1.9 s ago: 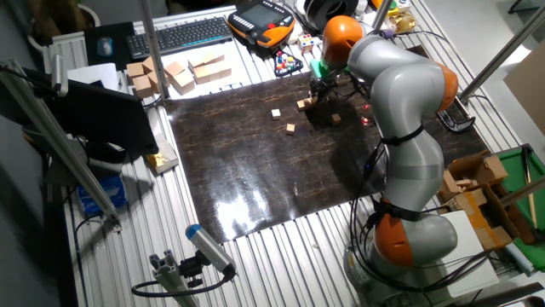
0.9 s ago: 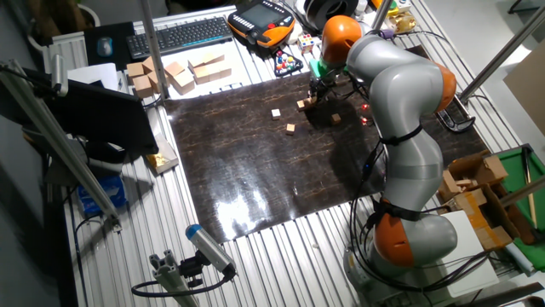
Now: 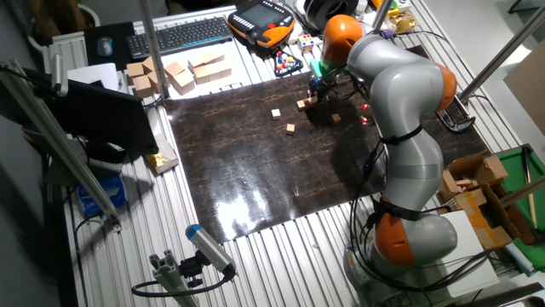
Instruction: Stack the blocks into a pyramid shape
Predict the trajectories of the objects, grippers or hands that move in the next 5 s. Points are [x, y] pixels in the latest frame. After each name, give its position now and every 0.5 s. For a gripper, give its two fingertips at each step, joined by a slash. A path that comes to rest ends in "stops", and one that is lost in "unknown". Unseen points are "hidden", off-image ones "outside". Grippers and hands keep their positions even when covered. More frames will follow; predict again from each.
gripper: [310, 97]/[314, 105] [310, 97]/[314, 105] [309, 97]/[314, 105] [309, 97]/[314, 105] [309, 97]/[313, 105] [309, 97]/[313, 105] [310, 96]/[314, 104] [315, 96]/[320, 104] [321, 99]/[327, 108] [329, 100]/[337, 114] [332, 105]/[339, 119]

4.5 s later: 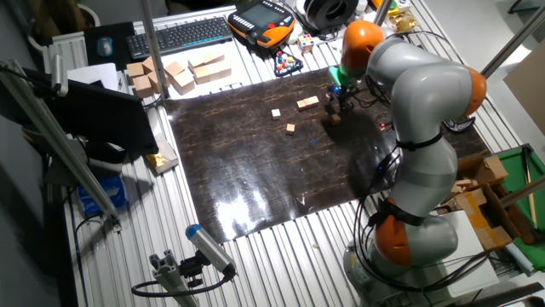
small wooden cube: [336, 119] [336, 119] [336, 119] [335, 118] [331, 115] [328, 113] [324, 105] [321, 102] [318, 99] [316, 98] [315, 97]
gripper: [329, 100]/[337, 114] [332, 105]/[339, 119] [331, 109]/[338, 124] [330, 112]/[336, 124] [331, 116]/[334, 122] [325, 111]/[330, 117] [319, 107]/[324, 112] [315, 102]/[322, 107] [312, 100]/[319, 104] [310, 100]/[317, 102] [307, 99]/[315, 100]

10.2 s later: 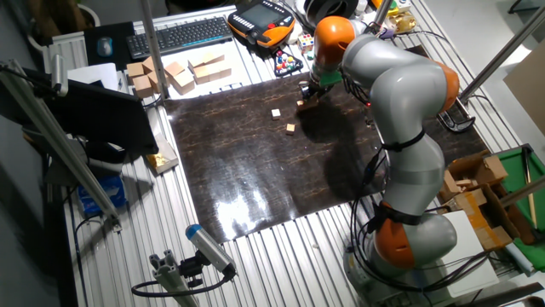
gripper: [305, 100]/[315, 97] [308, 100]/[318, 97] [308, 103]/[317, 102] [302, 107]/[312, 106] [301, 108]/[310, 107] [298, 111]/[307, 110] [296, 114]/[305, 114] [296, 114]/[305, 113] [294, 116]/[301, 115] [289, 117]/[298, 117] [285, 120]/[297, 120]

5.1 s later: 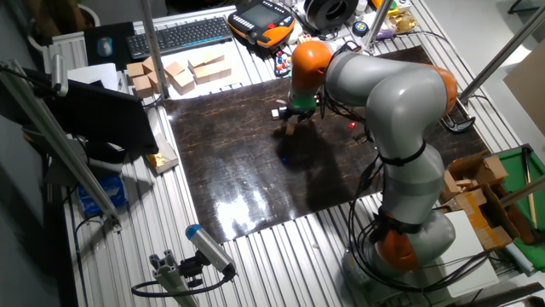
small wooden cube: [290, 129] [290, 129] [290, 129] [290, 129] [290, 127] [292, 119] [296, 109] [300, 103] [301, 101] stops
gripper: [284, 121]/[296, 121] [283, 123]/[298, 125] [282, 127]/[296, 130] [284, 128]/[293, 130] [285, 126]/[292, 127] [287, 114]/[294, 116] [291, 108]/[298, 111] [294, 103]/[301, 107] [296, 100]/[302, 104] stops

